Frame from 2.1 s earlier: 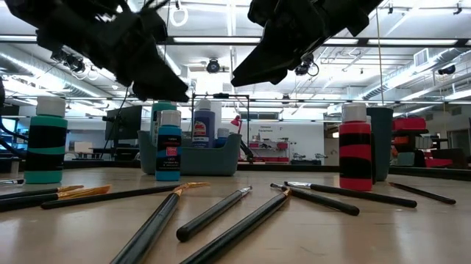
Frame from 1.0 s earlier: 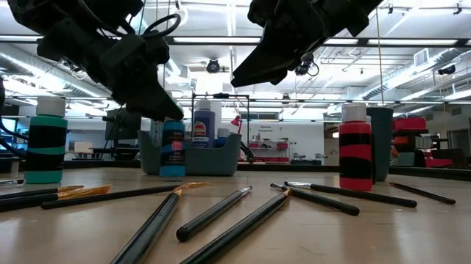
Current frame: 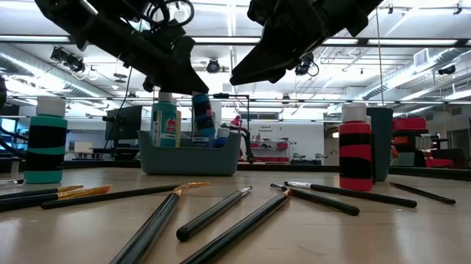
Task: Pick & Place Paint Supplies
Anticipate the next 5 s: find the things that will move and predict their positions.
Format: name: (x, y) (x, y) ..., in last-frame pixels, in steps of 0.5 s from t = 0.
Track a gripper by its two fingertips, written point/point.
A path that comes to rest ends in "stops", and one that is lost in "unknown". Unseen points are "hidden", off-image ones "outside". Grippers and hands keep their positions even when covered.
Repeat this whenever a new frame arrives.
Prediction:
blue paint bottle with black stripes: (203, 110) (197, 121) (185, 134) (174, 145) stops
red paint bottle with black stripes: (355, 147) (355, 147) (355, 147) (355, 147) (355, 147) (355, 147) (355, 147) (355, 147) (355, 147) (358, 147) (327, 128)
yellow paint bottle: (172, 136) (173, 136) (174, 136) (181, 135) stops
robot's left gripper: (201, 93)/(207, 91) (197, 105)/(202, 104) (181, 118)/(187, 118) (177, 127)/(183, 127) (175, 130)/(182, 130) (177, 126)/(186, 126) (198, 95)/(204, 93) (200, 85)/(204, 81) (201, 83)/(205, 78) (201, 83)/(205, 78) (201, 78)/(205, 72)
robot's right gripper: (235, 74)/(232, 82) (233, 73)/(231, 80) (233, 73)/(231, 80) (233, 73)/(231, 80) (233, 72)/(230, 80) (233, 72)/(230, 80) (234, 71)/(231, 79) (311, 70)/(291, 84) (355, 110)/(333, 118) (365, 119)/(348, 123) (338, 105)/(325, 109)

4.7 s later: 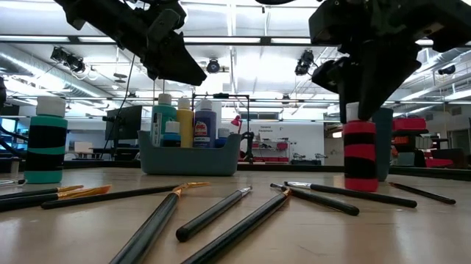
red paint bottle with black stripes: (360, 147) (305, 116) (234, 70) (231, 110) (227, 139) (223, 148) stops
robot's left gripper: (201, 83)/(205, 78) (198, 64)/(200, 56) (191, 58)/(193, 50) (191, 58)/(193, 50) (191, 57)/(193, 50) (191, 58)/(193, 50) (191, 58)/(193, 50) (191, 57)/(193, 50) (192, 57)/(193, 50) (192, 57)/(194, 49) (193, 55)/(195, 47)
robot's right gripper: (361, 118)/(348, 122) (311, 84)/(300, 89) (241, 49)/(235, 51) (225, 94)/(222, 94) (229, 129)/(226, 128) (227, 135)/(224, 134) (226, 135)/(222, 132) (226, 117)/(222, 113) (249, 73)/(247, 74) (293, 61)/(290, 65) (327, 80)/(330, 81)

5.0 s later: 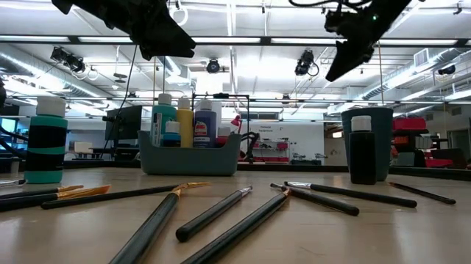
blue-gray plastic cup: (367, 144) (367, 144) (367, 144) (367, 144) (367, 143) (365, 143) (361, 144) (361, 144) (360, 144) (347, 143) (339, 142)
robot's right gripper: (327, 80)/(330, 81) (350, 111)/(357, 111) (367, 130)/(374, 128) (358, 134)/(366, 132) (372, 140)/(379, 137) (368, 137)/(375, 135) (375, 101)/(377, 100) (410, 123)/(407, 122) (407, 138)/(403, 134) (414, 140)/(409, 135) (406, 151)/(403, 146)

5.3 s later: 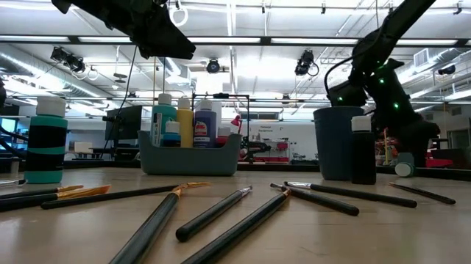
green paint bottle with black stripes: (405, 169) (403, 169) (404, 169) (402, 169) (394, 167) (361, 152) (302, 122) (265, 87) (234, 94) (226, 130) (223, 141)
robot's left gripper: (192, 56)/(195, 50) (192, 56)/(195, 50) (192, 56)/(195, 50) (192, 56)/(195, 50) (192, 56)/(195, 50) (192, 56)/(195, 50) (192, 56)/(195, 50) (192, 55)/(195, 49) (197, 46)/(200, 39) stops
robot's right gripper: (426, 160)/(419, 155) (411, 166)/(402, 162) (407, 174)/(396, 169) (397, 177)/(388, 171) (389, 173)/(383, 169) (353, 156)/(352, 154) (290, 115)/(293, 117) (261, 71)/(263, 77) (229, 73)/(232, 81) (222, 117)/(228, 122) (218, 128)/(224, 133)

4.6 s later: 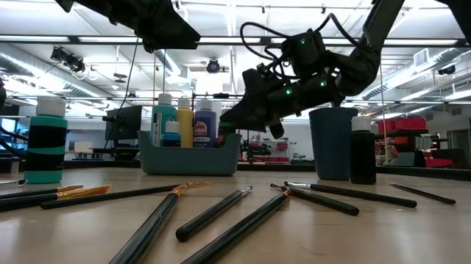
green paint bottle with black stripes: (226, 138) (223, 142) (220, 146) stops
blue-gray plastic cup: (334, 142) (338, 142) (343, 142) (345, 142) (345, 142) (345, 142) (345, 142) (345, 142) (346, 143) (342, 142) (305, 104)
robot's right gripper: (222, 120)/(227, 126) (218, 128)/(225, 133) (218, 130)/(226, 135) (219, 122)/(227, 127) (226, 89)/(230, 97) (279, 60)/(272, 70) (367, 71)/(347, 90) (338, 93)/(330, 96) (336, 112)/(333, 112) (339, 123)/(337, 123) (300, 81)/(300, 81)

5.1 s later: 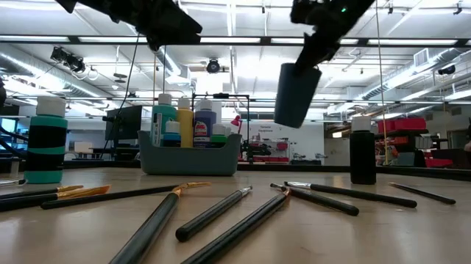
blue-gray plastic cup: (296, 95) (284, 142) (283, 146) stops
black paint bottle with white cap: (362, 150) (362, 150) (362, 150) (362, 150) (362, 150) (362, 150) (362, 150) (362, 150) (363, 150) (363, 150) (349, 130)
robot's right gripper: (292, 77)/(292, 77) (279, 122)/(279, 122) (279, 127)/(279, 127) (278, 115)/(278, 117) (308, 65)/(303, 72) (340, 83)/(332, 93) (354, 103)/(344, 113) (352, 114)/(341, 120) (354, 121)/(345, 127) (355, 132)/(347, 136) (344, 126)/(340, 129)

